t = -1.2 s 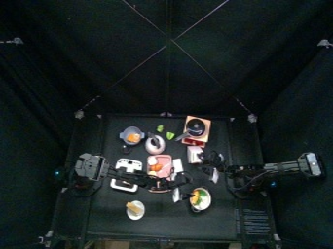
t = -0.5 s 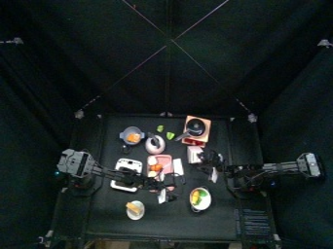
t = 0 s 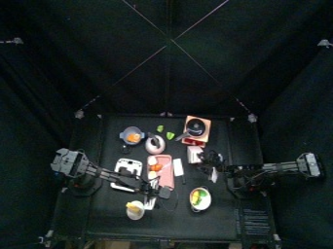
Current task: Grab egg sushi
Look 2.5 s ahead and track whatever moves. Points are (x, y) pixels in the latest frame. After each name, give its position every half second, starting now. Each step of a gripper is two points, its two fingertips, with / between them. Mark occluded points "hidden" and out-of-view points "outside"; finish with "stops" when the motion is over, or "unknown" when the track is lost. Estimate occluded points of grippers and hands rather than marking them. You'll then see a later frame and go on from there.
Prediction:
left gripper: (146, 203)/(148, 197) (137, 211)/(139, 202) (131, 215)/(134, 205) (131, 216)/(134, 206) stops

